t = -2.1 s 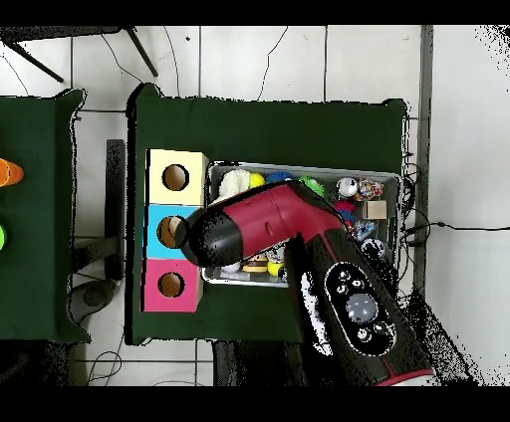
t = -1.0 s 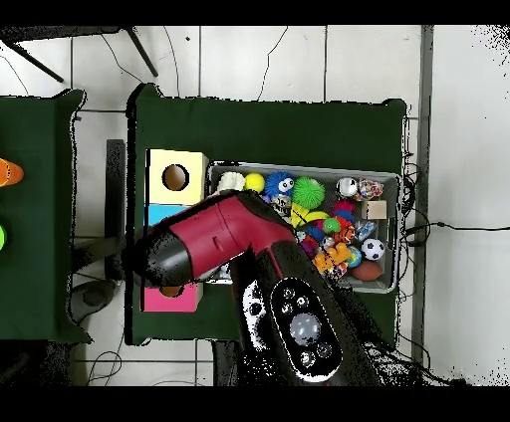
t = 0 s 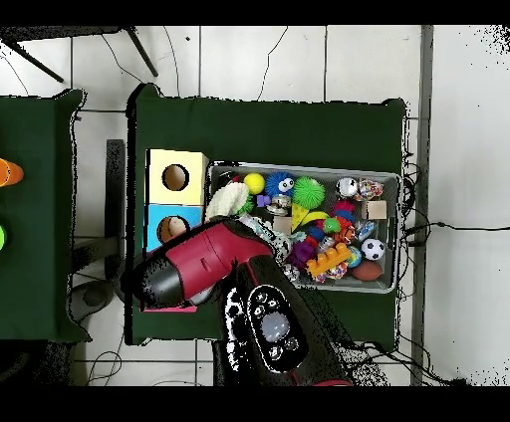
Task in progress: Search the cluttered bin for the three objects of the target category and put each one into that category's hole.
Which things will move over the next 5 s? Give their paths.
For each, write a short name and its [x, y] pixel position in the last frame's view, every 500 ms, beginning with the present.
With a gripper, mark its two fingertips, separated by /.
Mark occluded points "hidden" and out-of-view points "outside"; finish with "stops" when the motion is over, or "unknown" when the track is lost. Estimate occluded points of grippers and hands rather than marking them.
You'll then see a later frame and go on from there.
cream fluffy cloth: [227, 202] [227, 206] [227, 211] [226, 216] [224, 219] stops
gripper: [206, 265]/[206, 265] [202, 270]/[202, 270] [191, 277]/[191, 276] [188, 284]/[188, 284] [182, 289]/[182, 289] [179, 288]/[180, 287] [176, 281]/[176, 281] [171, 277]/[172, 274] [172, 282]/[179, 272] [176, 272]/[176, 272] [176, 274]/[176, 274]

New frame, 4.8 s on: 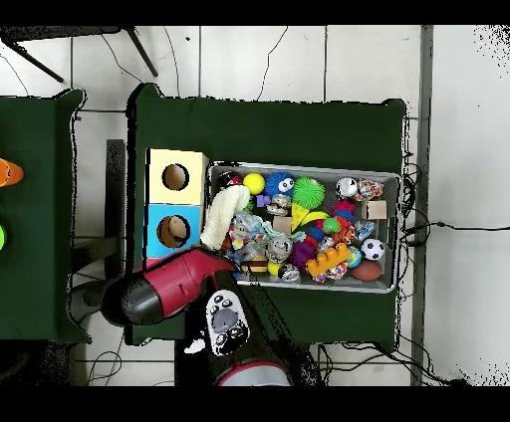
gripper: [176, 273]/[176, 273] [173, 270]/[173, 270] [176, 256]/[176, 256] [203, 234]/[203, 234] [252, 226]/[252, 226] [296, 212]/[296, 212] [322, 179]/[322, 179] [345, 162]/[345, 162] [359, 164]/[359, 164] [358, 170]/[358, 170] [354, 191]/[366, 180]

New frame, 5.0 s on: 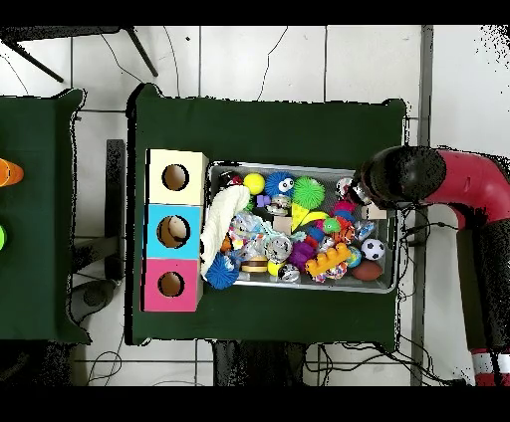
small green toy: [331, 225] [331, 225] [331, 225] [331, 225] [331, 225] [331, 225] [331, 225] [330, 223] [329, 223] [328, 222] [325, 215]
gripper: [353, 189]/[366, 178] [367, 217]/[377, 205] [367, 222]/[376, 209] [363, 230]/[371, 217] [361, 243]/[367, 230] [356, 248]/[360, 234] [347, 241]/[351, 227] [346, 240]/[350, 226] [346, 239]/[350, 226] [347, 232]/[347, 232] [345, 229]/[345, 229]

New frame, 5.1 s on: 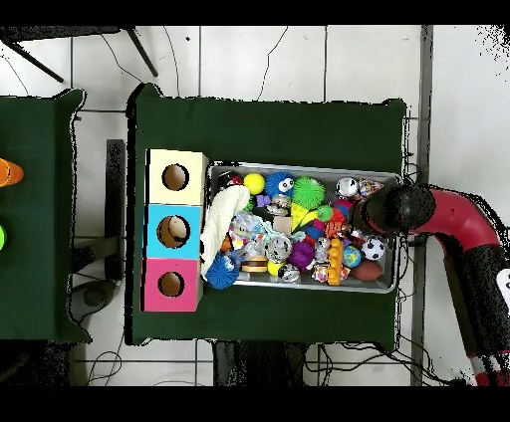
orange striped tiger toy: [335, 226] [338, 219] [327, 213] [273, 219] [211, 219] [186, 223] [188, 229] hidden hidden hidden hidden
gripper: [345, 227]/[345, 227] [351, 216]/[352, 216] [337, 208]/[337, 208] [287, 215]/[287, 215] [223, 213]/[223, 213] [194, 216]/[194, 215] [204, 222]/[204, 222] [201, 247]/[201, 246] [195, 274]/[195, 274] [196, 286]/[196, 286] [186, 282]/[186, 281]

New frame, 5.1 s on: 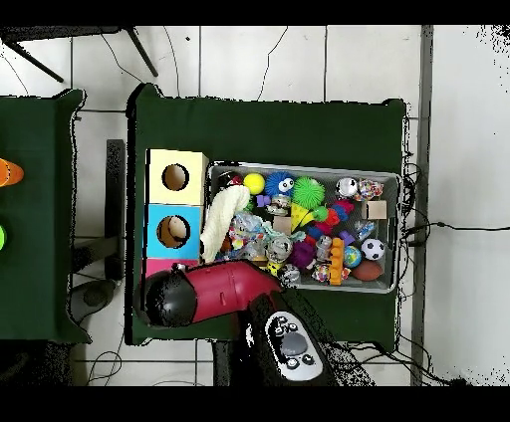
gripper: [183, 283]/[183, 282] [177, 291]/[178, 291] [180, 290]/[180, 290] [183, 290]/[183, 290] [192, 286]/[192, 286] [193, 284]/[193, 284] [192, 284]/[193, 284] [192, 283]/[192, 283] [191, 281]/[191, 281] [186, 279]/[186, 279] [168, 281]/[172, 278]

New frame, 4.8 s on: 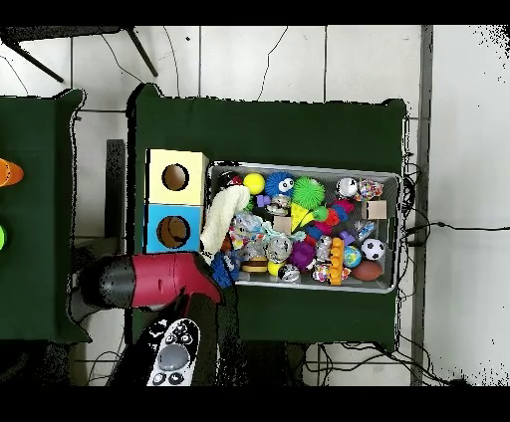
gripper: [179, 278]/[179, 278] [166, 284]/[177, 275] [169, 284]/[179, 276] [173, 278]/[173, 278] [170, 272]/[170, 272] [179, 256]/[179, 256] [218, 240]/[218, 240] [242, 228]/[242, 228] [257, 220]/[257, 220] [285, 234]/[285, 234] [295, 247]/[296, 246]

